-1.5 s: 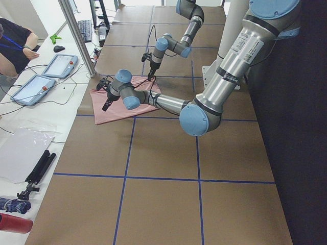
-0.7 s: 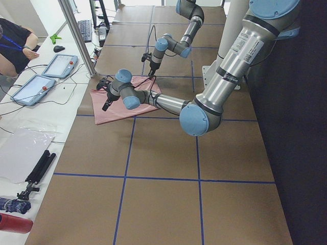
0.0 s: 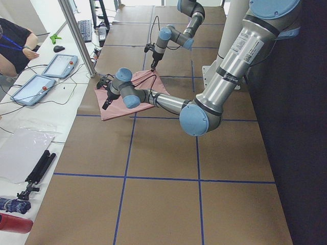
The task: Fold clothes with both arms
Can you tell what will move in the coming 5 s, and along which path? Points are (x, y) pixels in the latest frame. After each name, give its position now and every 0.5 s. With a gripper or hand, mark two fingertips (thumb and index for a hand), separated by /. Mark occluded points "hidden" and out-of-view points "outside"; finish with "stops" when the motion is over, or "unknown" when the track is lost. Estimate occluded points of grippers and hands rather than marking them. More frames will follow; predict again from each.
pink cloth garment: (131, 97) (144, 88) (156, 80) stops
robot's left gripper: (105, 109)/(112, 100) (105, 106)/(112, 97) (126, 97)/(131, 86) (161, 89)/(162, 78) (182, 91)/(181, 81) (189, 93)/(188, 88) (192, 94)/(191, 90) (192, 92)/(192, 91) (192, 91)/(192, 91) (193, 93)/(191, 87) (192, 92)/(190, 88)
robot's right gripper: (153, 72)/(153, 72) (167, 62)/(167, 62) (179, 63)/(179, 63) stops

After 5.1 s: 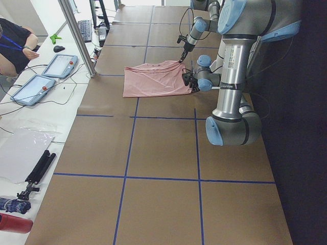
pink cloth garment: (156, 80) (156, 80) (156, 80) (156, 80) (157, 79) (168, 76) (174, 76) (171, 78) (167, 81) (161, 81) (155, 81)
robot's left gripper: (192, 93)/(190, 88) (192, 93)/(190, 89) (192, 93)/(190, 90) (191, 93)/(190, 91) (190, 87)/(190, 87) (199, 66)/(199, 66) (197, 63)/(197, 62) (182, 71)/(182, 70) (168, 78)/(168, 78) (150, 87)/(150, 87) (137, 97)/(138, 92)
robot's right gripper: (180, 63)/(180, 63) (180, 63)/(180, 63) (180, 63)/(180, 63) (180, 63)/(180, 63) (180, 62)/(180, 62) (188, 49)/(188, 49) (189, 48)/(189, 48) (173, 54)/(174, 53) (160, 62)/(160, 62) (151, 66)/(151, 66) (138, 66)/(140, 63)

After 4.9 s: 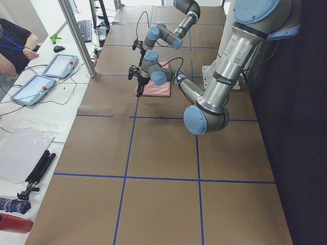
human hand on the right: outside outside outside (30, 51)/(34, 52) (33, 51)/(37, 52) (36, 51)/(40, 52) (40, 51)/(43, 53) stops
robot's left gripper: (138, 96)/(139, 93) (135, 96)/(138, 86) (131, 90)/(136, 81) (113, 112)/(125, 103) (125, 159)/(136, 145) (144, 177)/(150, 159) (149, 176)/(151, 157) (148, 178)/(150, 158) (149, 181)/(151, 161) stops
robot's right gripper: (141, 67)/(142, 64) (134, 62)/(135, 55) (134, 45)/(134, 38) (137, 15)/(135, 9) (152, 7)/(150, 2) (165, 8)/(164, 3) (166, 6)/(166, 1) stops

